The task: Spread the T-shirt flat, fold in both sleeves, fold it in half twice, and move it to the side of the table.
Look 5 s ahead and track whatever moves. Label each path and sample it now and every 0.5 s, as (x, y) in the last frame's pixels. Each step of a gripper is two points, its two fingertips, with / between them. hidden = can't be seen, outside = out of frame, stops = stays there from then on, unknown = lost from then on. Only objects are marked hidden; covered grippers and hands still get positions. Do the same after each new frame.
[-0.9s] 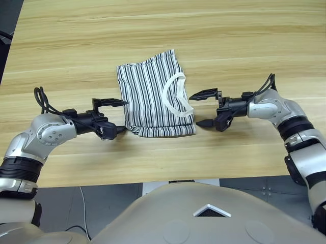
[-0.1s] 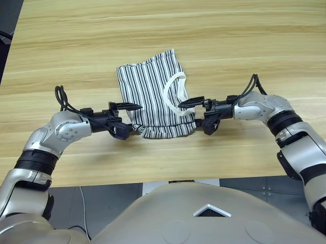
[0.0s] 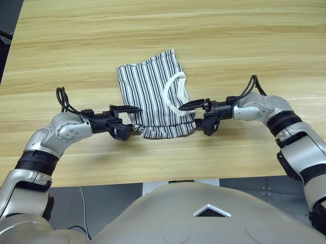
black and white striped T-shirt: (155, 97) (155, 98) (167, 99) (176, 110) (179, 127) (178, 124) (174, 112) (173, 108) (172, 104) (173, 102) (167, 100)
left gripper: (143, 110)/(142, 126) (143, 121)/(142, 124) (160, 122)/(158, 124) (165, 132)/(164, 134) (160, 145)/(159, 147) (159, 137)/(158, 140) (152, 116)/(151, 120) (150, 102)/(150, 111) (142, 81)/(147, 96) (109, 56)/(120, 72) (106, 49)/(120, 64)
right gripper: (178, 109)/(184, 123) (182, 118)/(184, 120) (191, 121)/(193, 124) (200, 132)/(202, 135) (204, 143)/(207, 147) (203, 128)/(205, 133) (200, 103)/(200, 110) (196, 88)/(195, 99) (199, 74)/(191, 93) (204, 51)/(187, 83) (175, 72)/(163, 99)

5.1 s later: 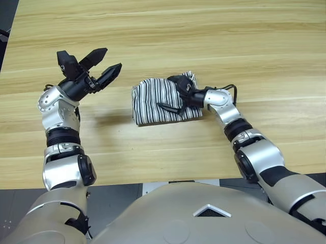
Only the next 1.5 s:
black and white striped T-shirt: (166, 100) (241, 73) (303, 78) (303, 79)
left gripper: (107, 49)/(122, 64) (102, 51)/(118, 56) (103, 32)/(127, 41) (92, 17)/(120, 23)
right gripper: (167, 78)/(157, 104) (255, 53)/(231, 73) (325, 69)/(301, 69) (294, 24)/(249, 35)

